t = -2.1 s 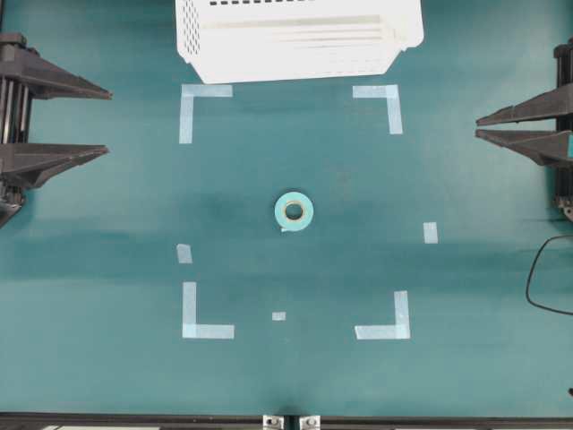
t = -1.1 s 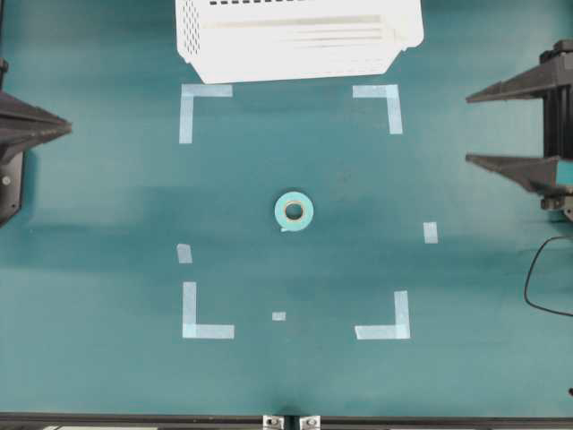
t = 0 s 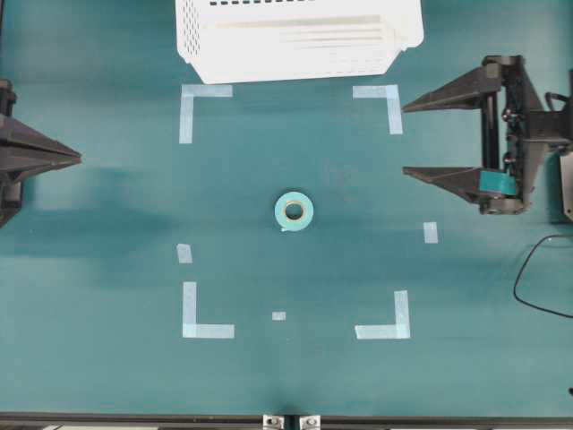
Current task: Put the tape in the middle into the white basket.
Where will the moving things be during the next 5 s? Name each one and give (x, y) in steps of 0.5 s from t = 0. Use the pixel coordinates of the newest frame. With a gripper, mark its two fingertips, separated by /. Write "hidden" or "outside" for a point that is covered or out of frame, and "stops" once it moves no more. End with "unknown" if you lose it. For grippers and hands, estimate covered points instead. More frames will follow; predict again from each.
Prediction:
robot's right gripper: (413, 178)/(411, 103) (376, 193)/(374, 122) (341, 210)/(340, 143) (325, 216)/(325, 153) (313, 223)/(314, 162) (306, 229)/(307, 169) (302, 232)/(304, 174) (298, 233)/(301, 177) (294, 237)/(298, 182) stops

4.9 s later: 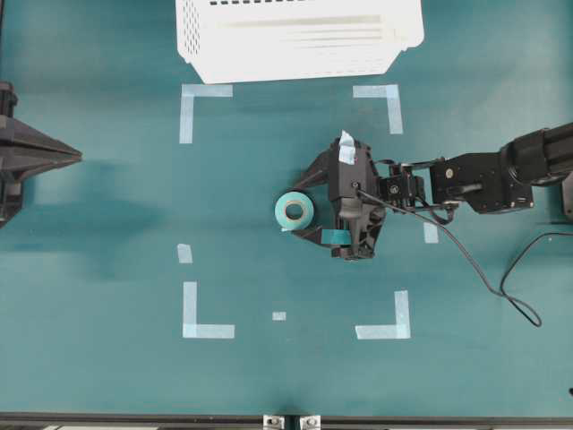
teal tape roll: (294, 211) (294, 211) (294, 210) (294, 209) (294, 208) (296, 206) (297, 193) (299, 180) (305, 121) (321, 44) (338, 5)
robot's right gripper: (293, 238)/(298, 184) (290, 238)/(295, 184) (286, 238)/(291, 184) (286, 238)/(291, 185) (288, 228)/(291, 193) (287, 226)/(291, 189) (288, 217)/(290, 176) (290, 199)/(294, 157) (294, 139)/(303, 99) (308, 58)/(324, 21) (324, 14)/outside

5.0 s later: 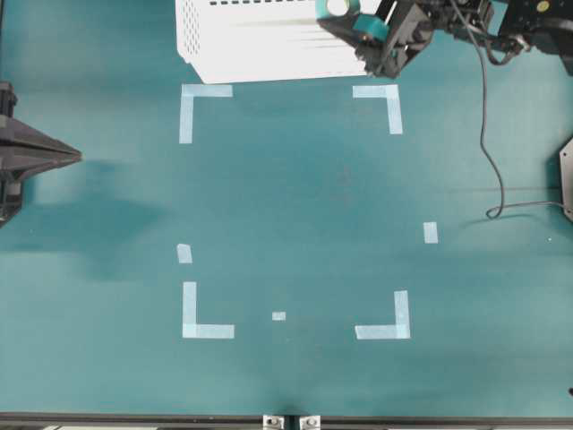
teal tape roll: (338, 5) hidden (340, 23) (335, 37) stops
robot's right gripper: (323, 16)/outside outside (328, 10)/outside (322, 38)/outside (341, 147)/(349, 82) (361, 181)/(363, 115) (420, 178)/(420, 109) (488, 179)/(486, 110) (498, 185)/(498, 120) (498, 191)/(498, 129) (498, 191)/(499, 130)

